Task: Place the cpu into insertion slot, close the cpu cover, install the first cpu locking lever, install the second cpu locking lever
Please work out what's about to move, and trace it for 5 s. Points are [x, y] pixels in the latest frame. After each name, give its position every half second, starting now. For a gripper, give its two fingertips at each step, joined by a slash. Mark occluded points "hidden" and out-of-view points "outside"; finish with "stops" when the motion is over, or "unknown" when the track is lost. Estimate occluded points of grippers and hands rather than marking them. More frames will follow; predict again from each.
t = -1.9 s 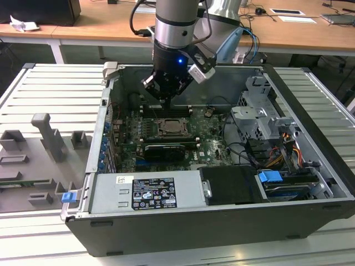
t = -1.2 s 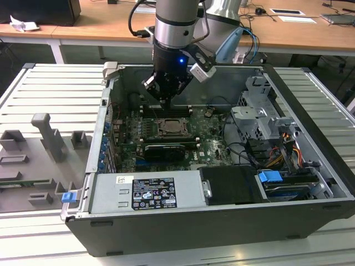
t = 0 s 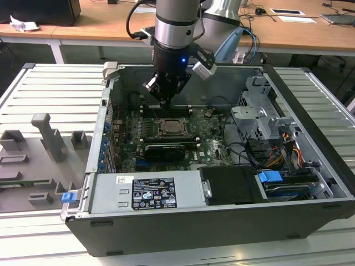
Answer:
gripper: [165, 111]/[165, 111] [165, 112]/[165, 112] [165, 112]/[165, 112] [166, 112]/[166, 112] [166, 113]/[166, 113] [167, 113]/[166, 114] [167, 114]/[167, 114] [167, 114]/[167, 114] [167, 114]/[167, 114] [162, 115]/[162, 115] [153, 115]/[153, 115]

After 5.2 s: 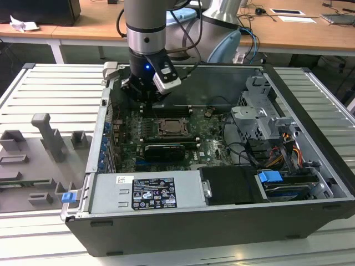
gripper: [150, 115]/[149, 115] [146, 113]/[146, 113] [146, 111]/[145, 111] [145, 109]/[145, 109] [145, 108]/[145, 108] [146, 108]/[146, 108] [147, 108]/[147, 108] [148, 108]/[148, 108] [149, 108]/[149, 108] [151, 108]/[150, 108] [154, 108]/[154, 108]

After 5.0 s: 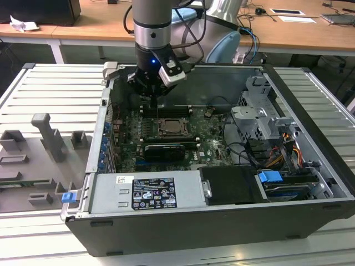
metal CPU locking lever: [158, 110] [165, 112] [170, 114] stops
gripper: [154, 108]/[154, 108] [162, 109]/[162, 109] [166, 109]/[166, 109] [166, 109]/[166, 109] [167, 109]/[166, 109] [167, 109]/[167, 109] [167, 109]/[167, 109] [167, 109]/[167, 109] [168, 110]/[167, 110] stops

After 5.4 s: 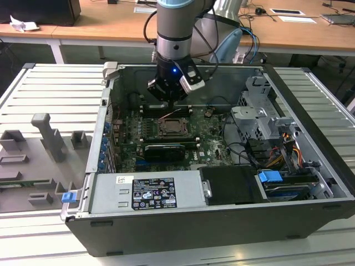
gripper: [170, 112]/[170, 112] [171, 112]/[171, 112] [173, 113]/[172, 113] [174, 113]/[174, 113] [174, 114]/[174, 114] [175, 115]/[175, 115] [176, 116]/[176, 116] stops

